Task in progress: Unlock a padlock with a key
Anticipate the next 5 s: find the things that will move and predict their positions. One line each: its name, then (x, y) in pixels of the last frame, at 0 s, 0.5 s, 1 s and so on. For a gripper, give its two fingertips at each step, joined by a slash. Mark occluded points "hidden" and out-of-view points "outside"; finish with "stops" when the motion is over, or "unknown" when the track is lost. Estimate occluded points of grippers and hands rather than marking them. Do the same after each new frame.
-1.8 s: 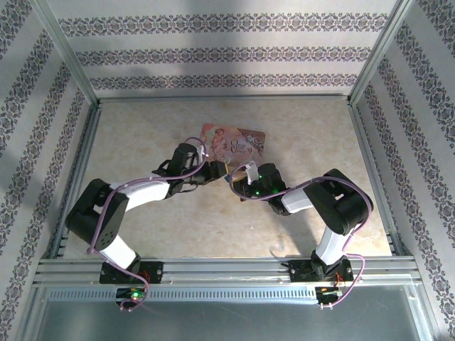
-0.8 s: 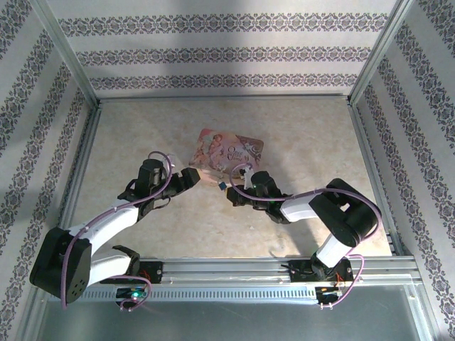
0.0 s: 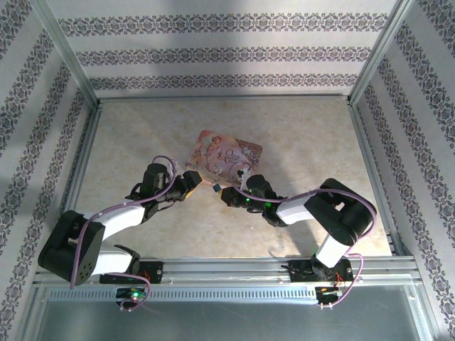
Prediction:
small silver key: (213, 184) (213, 184) (214, 184) (214, 184) hidden hidden (219, 191) (220, 190) stops
robot's left gripper: (196, 185)/(203, 176) (203, 188)/(209, 181) (209, 190)/(213, 184) (215, 186)/(218, 182) (218, 184)/(219, 182) (219, 183)/(219, 182) stops
robot's right gripper: (220, 192)/(220, 192) (220, 192)/(220, 192) (220, 191)/(220, 191) (219, 191)/(219, 191) (219, 190)/(219, 190) (220, 187)/(224, 188) (240, 180)/(248, 177) (249, 184)/(269, 169) (251, 186)/(272, 164) (241, 202)/(251, 179) (234, 206)/(239, 187)

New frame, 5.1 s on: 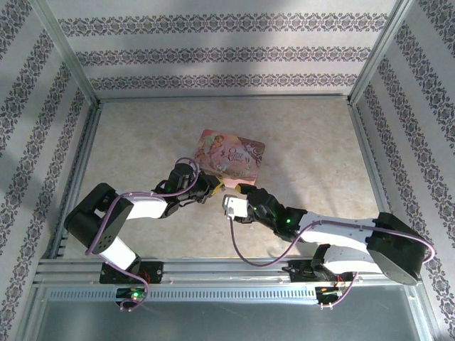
robot's right gripper: (232, 205)/(237, 188) (225, 200)/(229, 187) (223, 197)/(225, 188) (223, 196)/(225, 189) (224, 191)/(225, 189) (225, 188)/(225, 188) (224, 187)/(224, 187) (223, 185)/(223, 185) (222, 186)/(230, 184) (237, 181)/(254, 176) (234, 176)/(253, 172)

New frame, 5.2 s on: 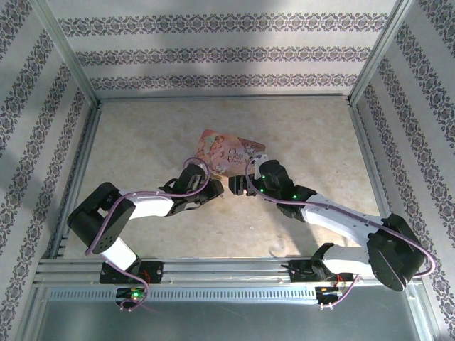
robot's left gripper: (221, 188)/(224, 187) (219, 190)/(224, 188) (214, 184)/(222, 182) (176, 160)/(193, 153) (190, 151)/(205, 144) (194, 157)/(207, 151) (196, 172)/(210, 166) (191, 168)/(206, 163) (203, 160)/(215, 154) (211, 158)/(223, 153) (212, 160)/(224, 155)
robot's right gripper: (232, 177)/(251, 173) (232, 176)/(251, 173) (235, 176)/(255, 173) (245, 177)/(266, 176) (245, 178)/(263, 181) (239, 168)/(257, 172) (240, 156)/(258, 159) (253, 159)/(269, 160) (231, 189)/(246, 187) (222, 185)/(236, 184) (219, 184)/(231, 183)

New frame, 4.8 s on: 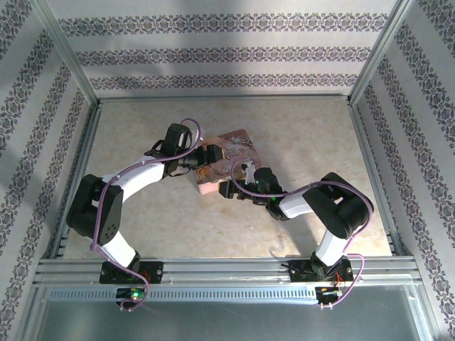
robot's right gripper: (219, 183)/(233, 182) (218, 185)/(228, 185) (220, 187)/(228, 187) (223, 189)/(227, 189) (227, 187)/(229, 187) (234, 186)/(236, 187) (236, 186)/(239, 187) (234, 186)/(243, 190) (229, 187)/(244, 191) (241, 183)/(254, 182) (238, 185)/(249, 183)

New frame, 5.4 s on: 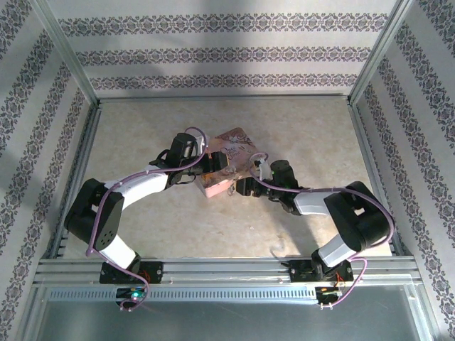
pink illustrated tin box: (226, 161) (226, 161) (226, 161) (226, 161) (226, 161) (226, 161) (226, 161) (224, 161) (224, 160) (219, 163) (217, 163)
small blue padlock: (233, 187) (233, 187) (233, 187) (233, 188) (234, 188) (235, 188) (236, 188) (237, 184) (242, 179) (254, 179) (262, 193)
small silver key: (230, 193) (231, 193) (231, 193) (231, 193) (232, 193) (233, 194) (233, 194) (233, 189) (238, 184) (251, 184) (260, 199)
robot's left gripper: (216, 164)/(228, 160) (216, 164)/(228, 160) (216, 164)/(228, 160) (216, 164)/(228, 160) (216, 164)/(228, 161) (215, 164)/(228, 161) (215, 164)/(228, 161) (215, 164)/(227, 160) (215, 164)/(227, 160) (210, 168)/(224, 164) (181, 162)/(201, 157)
robot's right gripper: (235, 182)/(245, 181) (232, 180)/(240, 179) (232, 180)/(238, 179) (233, 181)/(238, 181) (236, 182)/(238, 182) (238, 181)/(238, 181) (238, 180)/(238, 180) (240, 176)/(240, 176) (246, 171)/(246, 171) (259, 170)/(259, 170) (268, 182)/(268, 182)

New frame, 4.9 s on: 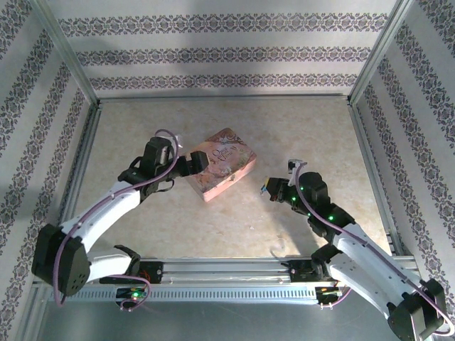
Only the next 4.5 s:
small blue padlock: (264, 188) (257, 214) (250, 227) stops
small silver key: (261, 193) (256, 220) (250, 232) stops
robot's left gripper: (187, 162)/(206, 157) (163, 171)/(185, 164) (151, 169)/(173, 160) (146, 171)/(169, 162) (128, 167)/(153, 157) (105, 160)/(134, 149) (104, 163)/(133, 154) (110, 173)/(137, 165) (117, 176)/(144, 170) (122, 171)/(148, 167)
robot's right gripper: (268, 179)/(268, 179) (257, 204)/(257, 204) (247, 218)/(247, 218) (244, 216)/(249, 215) (266, 181)/(279, 180) (297, 164)/(322, 166) (306, 165)/(333, 167) (307, 167)/(332, 170) (299, 161)/(323, 163) (295, 150)/(319, 151)

